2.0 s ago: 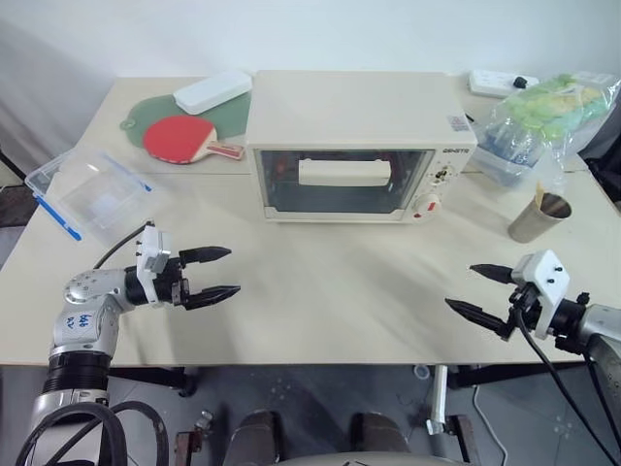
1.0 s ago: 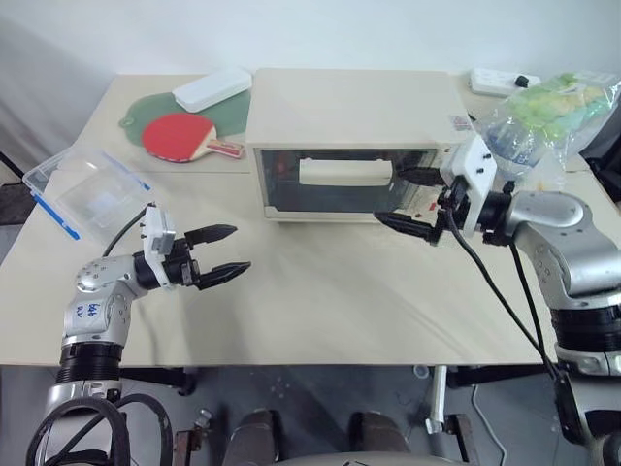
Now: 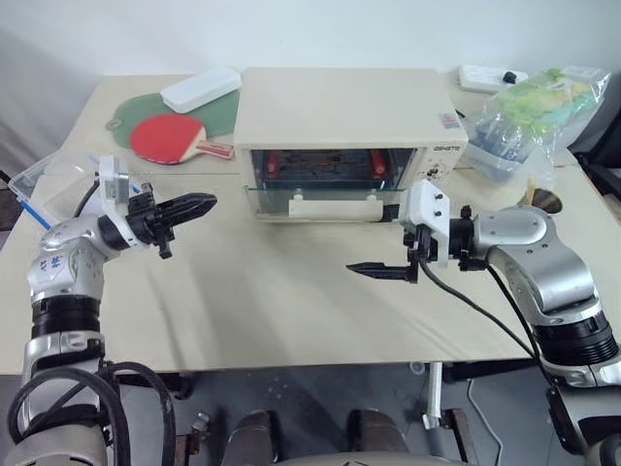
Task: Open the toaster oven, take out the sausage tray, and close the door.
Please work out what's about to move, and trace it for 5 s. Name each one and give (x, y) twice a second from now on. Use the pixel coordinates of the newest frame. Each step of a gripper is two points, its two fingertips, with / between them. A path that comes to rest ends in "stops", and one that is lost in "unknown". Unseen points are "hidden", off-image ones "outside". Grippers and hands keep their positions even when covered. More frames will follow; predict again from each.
glass oven door with white handle: (332, 201) (334, 208) (336, 214) (336, 229) (336, 244) (335, 253) (331, 254) (327, 255) (324, 256) (319, 257) (315, 260)
metal baking tray: (325, 159) (327, 159) (328, 158) (330, 157) (332, 157) (332, 156) (326, 157) (322, 158) (318, 160) (313, 162) (309, 168)
red sausage: (272, 159) (274, 158) (276, 157) (277, 157) (279, 156) (279, 155) (273, 156) (268, 157) (264, 159) (258, 162) (254, 167)
red sausage: (376, 158) (378, 158) (379, 158) (382, 157) (384, 157) (383, 156) (378, 156) (374, 157) (371, 159) (366, 161) (363, 165)
left gripper: (215, 197)/(217, 201) (240, 191)/(243, 196) (265, 195)/(267, 201) (268, 216)/(269, 221) (270, 238)/(272, 241) (269, 231)/(273, 236) (244, 225)/(261, 243) (231, 217)/(256, 243) (230, 216)/(254, 242) (228, 214)/(253, 239) (228, 210)/(254, 235)
right gripper: (359, 213)/(345, 266) (369, 234)/(357, 282) (382, 255)/(374, 298) (363, 228)/(358, 261) (343, 201)/(341, 224) (324, 175)/(325, 195) (321, 164)/(319, 189) (316, 170)/(314, 183) (313, 174)/(312, 180) (306, 175)/(305, 181) (301, 179)/(300, 185)

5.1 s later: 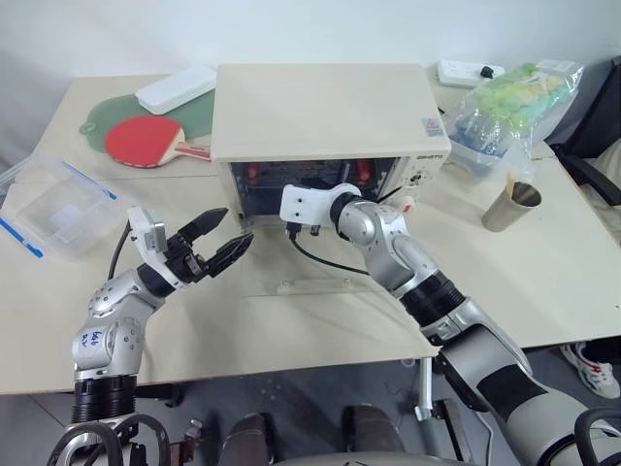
glass oven door with white handle: (314, 260) (313, 259) (311, 256) (309, 254) (307, 252) (307, 252) (307, 252) (312, 252) (322, 251) stops
metal baking tray: (309, 169) (308, 169) (307, 170) (307, 171) (306, 178) (306, 185) (307, 193) (311, 207) (317, 217) (316, 225) (315, 225)
red sausage: (253, 168) (253, 168) (252, 168) (251, 168) (251, 174) (250, 181) (250, 190) (252, 205) (252, 220) (246, 231) (256, 228)
red sausage: (363, 166) (362, 167) (361, 169) (360, 170) (360, 178) (362, 186) (364, 194) (368, 204) (367, 208) stops
left gripper: (228, 209)/(254, 234) (233, 197)/(257, 222) (239, 182)/(261, 207) (244, 167)/(265, 191) (246, 169)/(267, 191) (229, 174)/(249, 197) (210, 182)/(229, 203) (200, 194)/(218, 210) (202, 212)/(218, 220) (217, 232)/(220, 239) (243, 234)/(238, 245)
right gripper: (300, 180)/(299, 185) (299, 182)/(298, 188) (297, 186)/(297, 191) (296, 189)/(296, 194) (294, 197)/(294, 202) (294, 206)/(295, 211) (295, 215)/(296, 220) (300, 230)/(301, 235) (307, 244)/(309, 249) (309, 253)/(311, 258) (310, 254)/(312, 259)

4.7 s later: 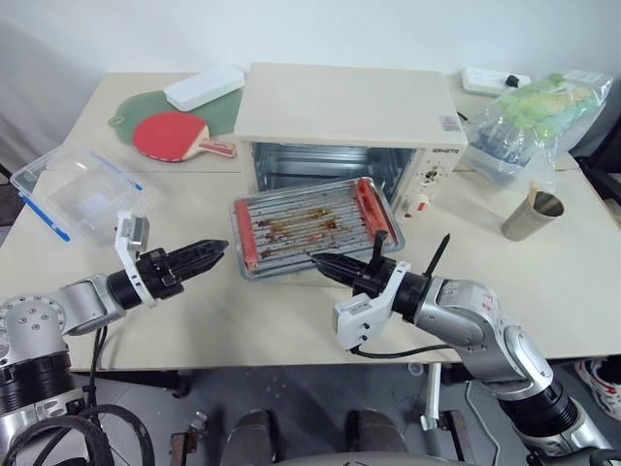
glass oven door with white handle: (326, 251) (326, 251) (326, 251) (325, 251) (326, 251) (327, 251) (329, 252) (330, 250) (333, 226) (338, 188) (338, 179)
metal baking tray: (316, 227) (314, 224) (316, 227) (312, 230) (303, 251) (290, 266) (261, 274) (214, 277) (180, 279) (161, 286) (218, 297)
red sausage: (246, 234) (262, 224) (269, 225) (267, 231) (264, 251) (255, 266) (230, 279) (186, 289) (155, 296) (138, 305) (196, 306)
red sausage: (372, 211) (369, 207) (368, 210) (364, 217) (358, 239) (347, 249) (319, 245) (269, 234) (232, 229) (212, 234) (274, 257)
left gripper: (229, 243)/(224, 253) (252, 229)/(248, 240) (261, 229)/(258, 237) (259, 232)/(257, 237) (254, 251)/(252, 256) (245, 268)/(243, 273) (219, 284)/(218, 289) (176, 296)/(175, 302) (145, 306)/(145, 311) (127, 317)/(128, 323) (182, 317)/(180, 322)
right gripper: (310, 255)/(312, 260) (310, 253)/(312, 258) (310, 255)/(312, 260) (307, 254)/(313, 272) (319, 261)/(325, 303) (343, 258)/(344, 318) (390, 258)/(389, 288) (400, 277)/(399, 283) (387, 269)/(386, 273) (378, 241)/(378, 245) (387, 244)/(387, 248)

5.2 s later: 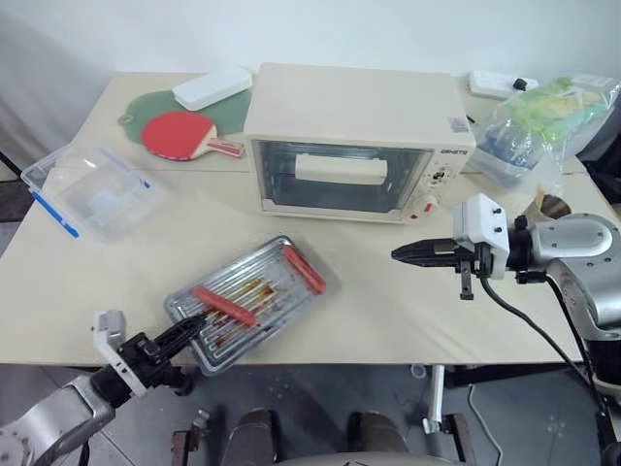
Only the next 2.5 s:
glass oven door with white handle: (338, 179) (348, 179) (355, 179) (352, 179) (337, 177) (338, 177)
metal baking tray: (246, 302) (292, 296) (325, 288) (335, 283) (324, 283) (326, 283)
red sausage: (224, 306) (278, 293) (315, 285) (339, 278) (348, 280) (348, 280)
red sausage: (304, 269) (347, 281) (378, 288) (389, 290) (379, 289) (379, 288)
left gripper: (208, 317)/(206, 321) (249, 292)/(247, 296) (285, 271)/(281, 275) (293, 254)/(285, 265) (228, 259)/(224, 267) (180, 252)/(185, 289)
right gripper: (391, 252)/(391, 256) (400, 256)/(400, 260) (408, 259)/(408, 263) (416, 259)/(416, 263) (440, 269)/(440, 281) (475, 258)/(475, 307)

